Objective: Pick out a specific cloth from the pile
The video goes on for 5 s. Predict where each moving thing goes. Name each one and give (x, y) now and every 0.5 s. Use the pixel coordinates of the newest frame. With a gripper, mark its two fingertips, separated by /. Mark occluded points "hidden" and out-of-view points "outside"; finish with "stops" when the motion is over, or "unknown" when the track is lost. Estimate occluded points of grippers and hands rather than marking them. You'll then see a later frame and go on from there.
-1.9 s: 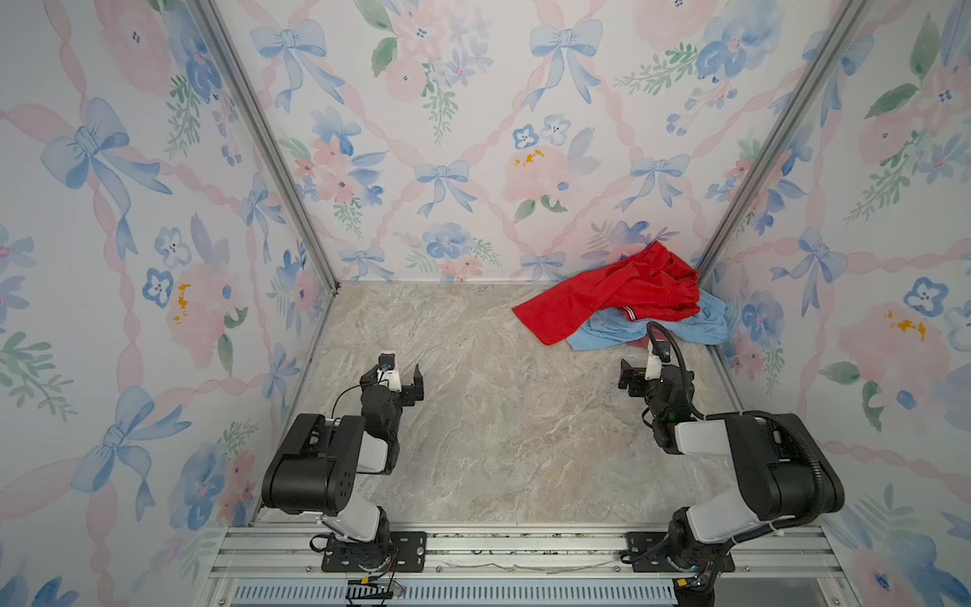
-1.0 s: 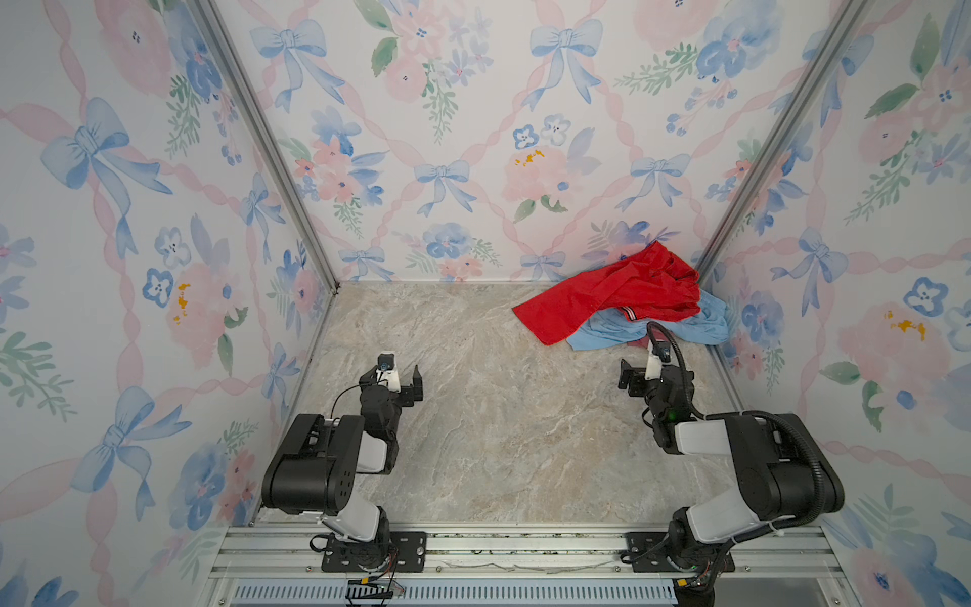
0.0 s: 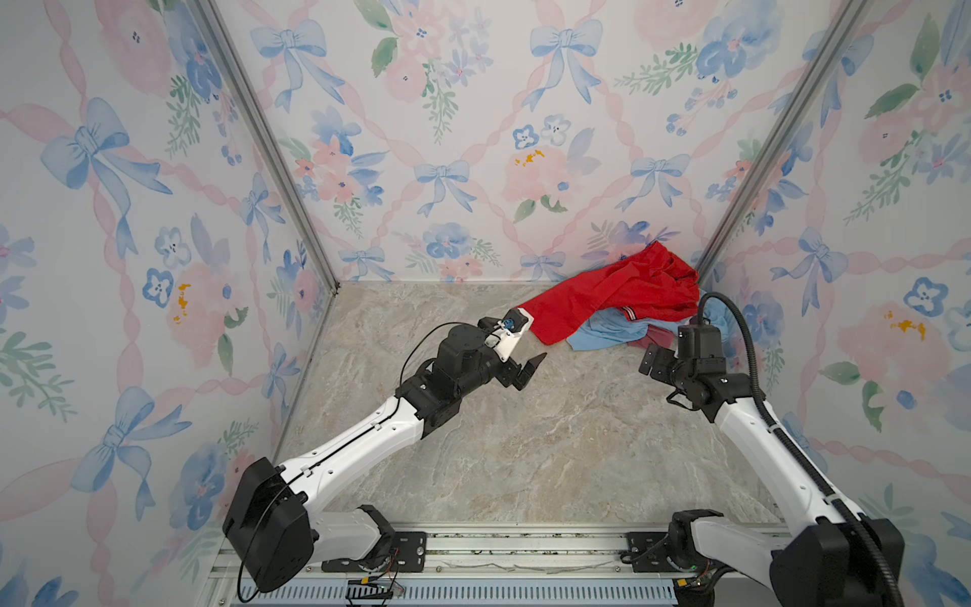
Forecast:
dusty pink cloth: (652, 335) (652, 335) (653, 335) (654, 326) (576, 248) (516, 296) (506, 394) (511, 393) (515, 394) (479, 350) (427, 322)
left gripper: (516, 328)/(546, 352) (511, 347)/(540, 374) (508, 343)/(537, 368) (502, 340)/(532, 364) (446, 331)/(484, 345) (416, 348)/(455, 354) (465, 384)/(488, 398) (512, 386)/(527, 405) (512, 393)/(519, 403) (471, 346)/(477, 350) (430, 324)/(437, 326)
right gripper: (642, 358)/(672, 344) (659, 338)/(674, 331) (652, 329)/(662, 325) (662, 307)/(669, 300) (568, 272)/(576, 261) (504, 304)/(516, 302) (522, 382)/(534, 395) (586, 420)/(601, 440) (589, 430)/(603, 453) (579, 431)/(593, 454) (574, 430)/(588, 454)

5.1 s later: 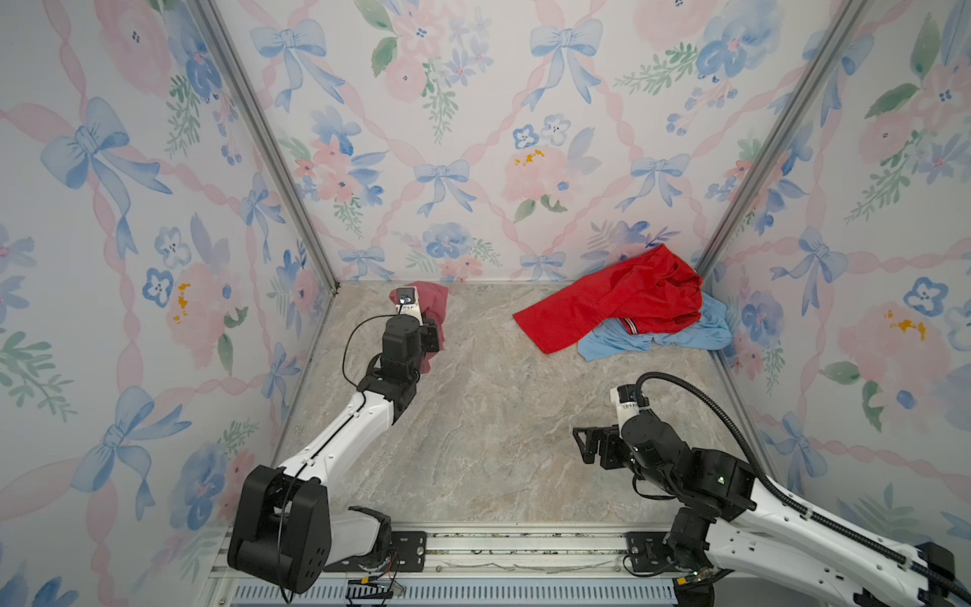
dusty pink cloth: (420, 319) (432, 275) (426, 314) (418, 341) (418, 350) (419, 351) (420, 352) (418, 343) (404, 324) (375, 311) (376, 311)
left gripper: (425, 322)/(432, 323) (432, 276)/(440, 278) (425, 307)/(433, 309) (417, 331)/(425, 339) (415, 339)/(426, 353) (418, 343)/(429, 357) (420, 349)/(432, 361) (415, 346)/(426, 356) (402, 318)/(411, 325) (379, 300)/(386, 310) (389, 293)/(393, 310)
right gripper: (573, 429)/(587, 454) (581, 428)/(598, 454) (592, 428)/(607, 455) (594, 428)/(610, 455) (597, 429)/(612, 456) (597, 432)/(612, 459) (601, 434)/(616, 462) (617, 434)/(632, 463) (623, 433)/(638, 463) (618, 429)/(631, 458) (606, 422)/(618, 451)

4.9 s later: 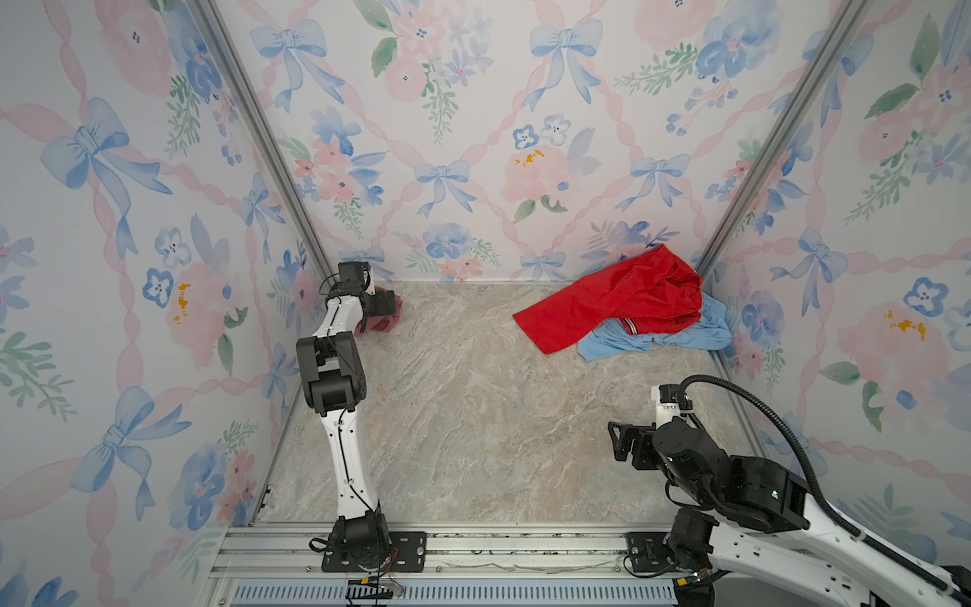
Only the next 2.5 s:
left gripper: (391, 293)/(394, 310) (382, 294)/(390, 311) (351, 368)/(394, 361) (360, 377)/(403, 369) (366, 373)/(408, 367) (367, 371)/(410, 365)
right gripper: (608, 423)/(621, 452) (596, 416)/(609, 444) (572, 398)/(587, 421) (631, 395)/(660, 406) (657, 398)/(696, 405) (637, 375)/(678, 378)

